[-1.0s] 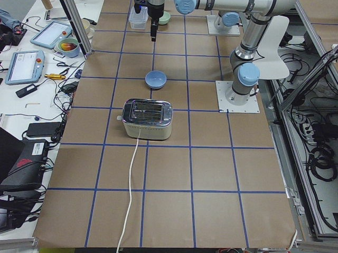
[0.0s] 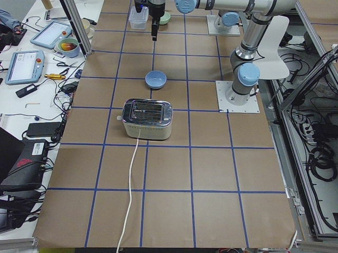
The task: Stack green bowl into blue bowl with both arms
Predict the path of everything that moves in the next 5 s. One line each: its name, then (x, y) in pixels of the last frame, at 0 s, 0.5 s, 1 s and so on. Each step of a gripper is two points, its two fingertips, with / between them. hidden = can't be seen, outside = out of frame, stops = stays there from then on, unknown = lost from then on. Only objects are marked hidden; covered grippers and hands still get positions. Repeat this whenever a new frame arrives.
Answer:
blue bowl: (156, 80) (156, 80) (156, 80) (156, 80) (156, 79) (156, 76) (157, 67) (159, 57) (160, 48) stops
green bowl: (162, 18) hidden hidden (162, 18) (163, 18) (164, 17) (163, 13) (162, 10) (161, 8) (161, 15) (161, 22)
left gripper: (155, 41)/(155, 38) (153, 54)/(153, 50) (153, 66)/(153, 62) (156, 77)/(156, 72) (156, 76)/(156, 73) (157, 72)/(157, 71) (158, 62)/(158, 61) (159, 53)/(159, 51) (160, 44)/(160, 43) (156, 43)/(157, 41) (153, 43)/(153, 40)
right gripper: outside outside outside (164, 14)/(164, 11) (164, 15)/(164, 12) (164, 15)/(164, 13) (163, 11)/(163, 9) (162, 8)/(162, 6) (161, 6)/(161, 3) (160, 13)/(160, 10) (160, 19)/(160, 17)

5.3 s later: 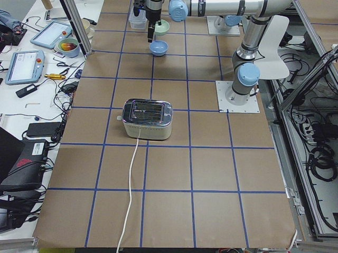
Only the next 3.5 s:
green bowl: (161, 27) (160, 35) (158, 42) (158, 45) stops
left gripper: (150, 42)/(151, 39) (154, 42)/(154, 39) (157, 42)/(158, 39) (162, 42)/(162, 39) (166, 42)/(166, 38) (162, 42)/(162, 39) (159, 42)/(159, 39) (156, 42)/(156, 39)
right gripper: (160, 24)/(160, 22) (158, 31)/(158, 28) (156, 37)/(156, 35) (155, 41)/(155, 38) outside outside outside outside

